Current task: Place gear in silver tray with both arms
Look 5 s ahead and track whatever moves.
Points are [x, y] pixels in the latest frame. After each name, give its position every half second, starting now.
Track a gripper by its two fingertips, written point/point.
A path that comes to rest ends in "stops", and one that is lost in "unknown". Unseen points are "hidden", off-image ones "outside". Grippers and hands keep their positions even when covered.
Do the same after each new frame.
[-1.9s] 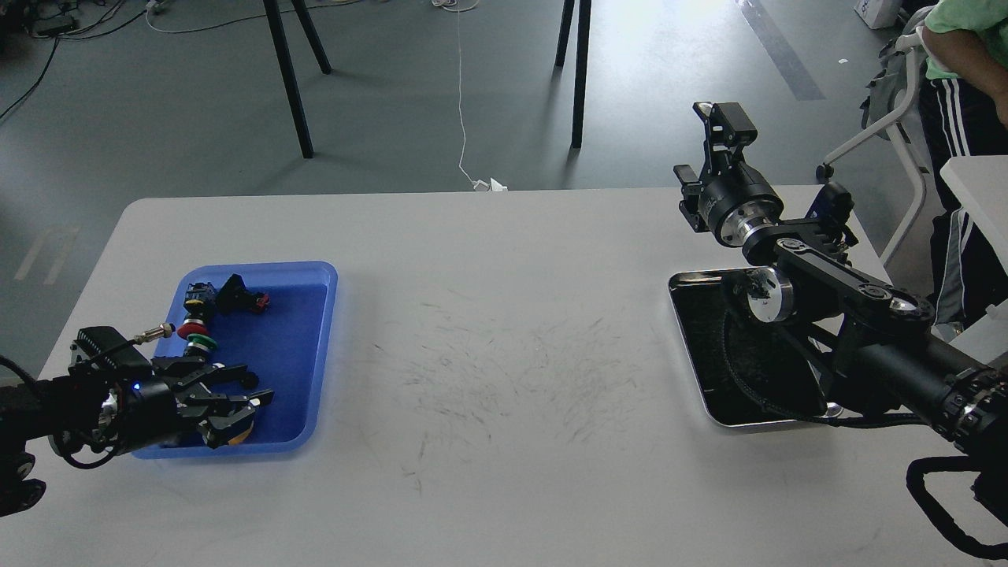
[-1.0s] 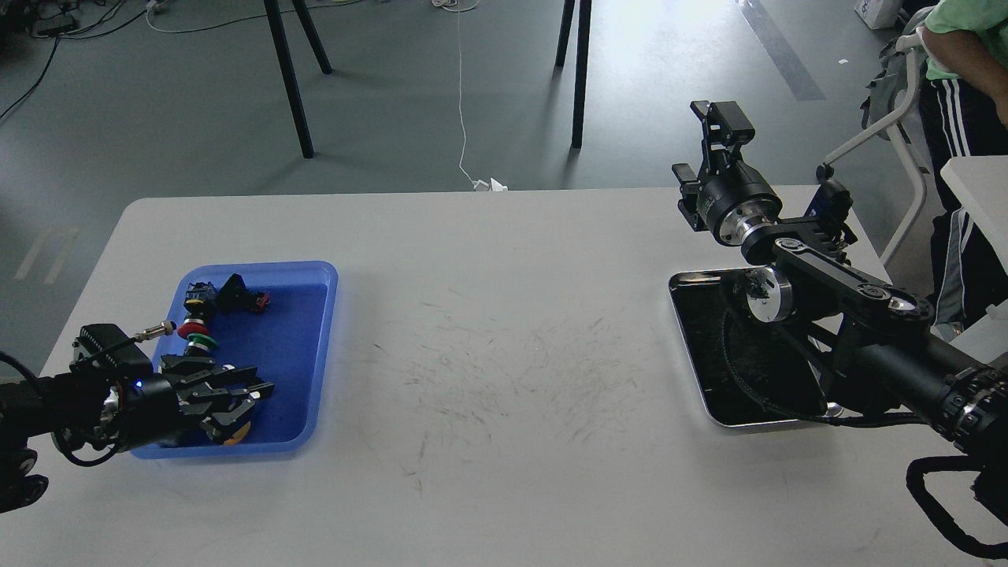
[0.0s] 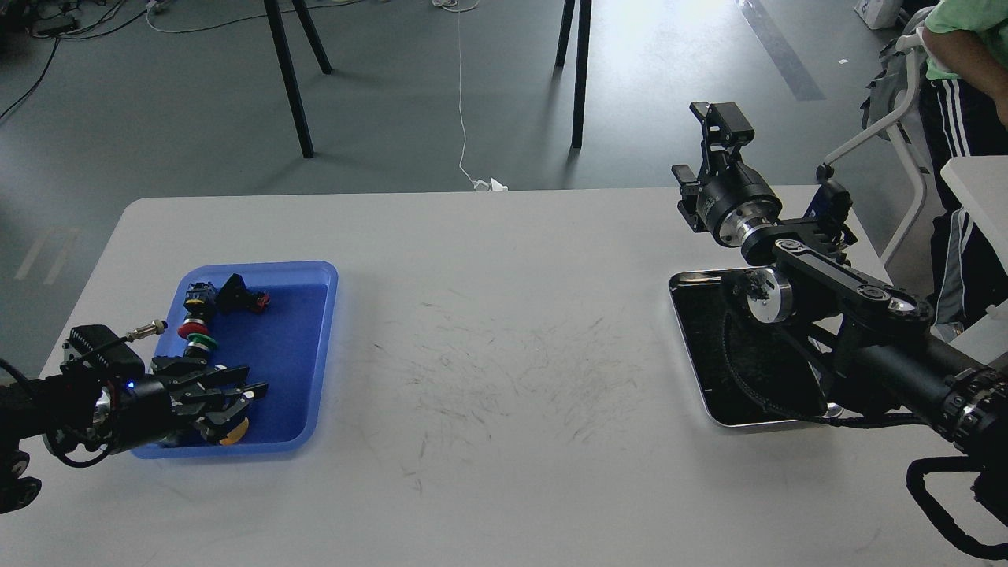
robot's left gripper: [266, 389]/[248, 373] [256, 401]/[239, 385] [252, 398]/[242, 390] [261, 375]/[255, 370] [297, 311]/[292, 307] [419, 301]/[415, 296] [563, 348]/[560, 342] [569, 362]/[565, 355] [569, 358]/[564, 350] [575, 357]/[559, 337] [571, 289]/[533, 263]
robot's right gripper: [698, 106]/[680, 163] [698, 105]/[680, 162] [698, 105]/[680, 162] [699, 103]/[681, 160] [697, 99]/[679, 156] [700, 78]/[681, 137] [702, 58]/[684, 119] [703, 57]/[686, 119] [703, 58]/[686, 119] [698, 65]/[683, 125] [706, 62]/[691, 124]

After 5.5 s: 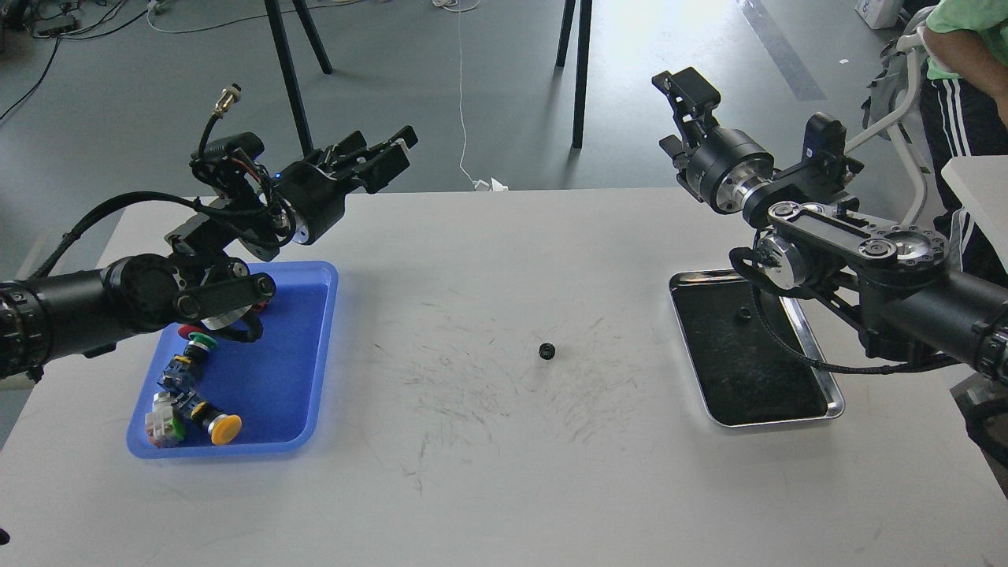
robot's left gripper: [412, 133]/[367, 139] [283, 74]/[258, 115] [271, 75]/[269, 132] [288, 86]/[281, 141] [298, 85]/[290, 140] [293, 83]/[286, 138] [287, 81]/[280, 136] [266, 73]/[261, 130] [249, 64]/[246, 122] stops
robot's right gripper: [662, 78]/[666, 135] [578, 145]/[618, 181] [554, 234]/[605, 222] [552, 318]/[588, 276] [540, 367]/[568, 319] [552, 354]/[580, 311] [542, 356]/[570, 315] [535, 361]/[561, 325] [541, 360]/[558, 336] [546, 353]/[552, 345] [527, 350]/[530, 345]

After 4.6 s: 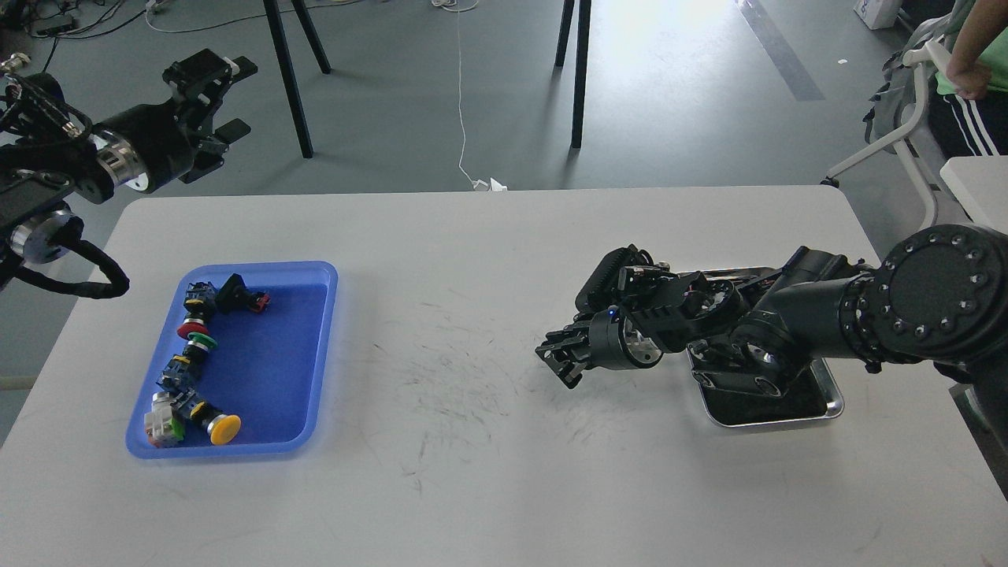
small black gear: [545, 348] [525, 343] [639, 321] [750, 355] [772, 355] [772, 366] stops
robot's left gripper: [245, 65]/[242, 122] [250, 71]/[247, 128] [273, 81]/[274, 139] [274, 82]/[275, 141] [274, 86]/[275, 144] [271, 85]/[273, 143] [202, 48]/[223, 114] [182, 36]/[211, 103] outside/[202, 62] [221, 25]/[271, 89] [222, 40]/[269, 102]
robot's right gripper: [546, 354]/[550, 348] [521, 350]/[524, 344] [644, 328]/[647, 322] [757, 362]/[760, 356] [765, 355]/[769, 348] [765, 378]/[789, 337] [685, 259]/[722, 226] [670, 22]/[710, 49] outside/[728, 26] [669, 26]/[649, 93] [694, 26]/[656, 95]

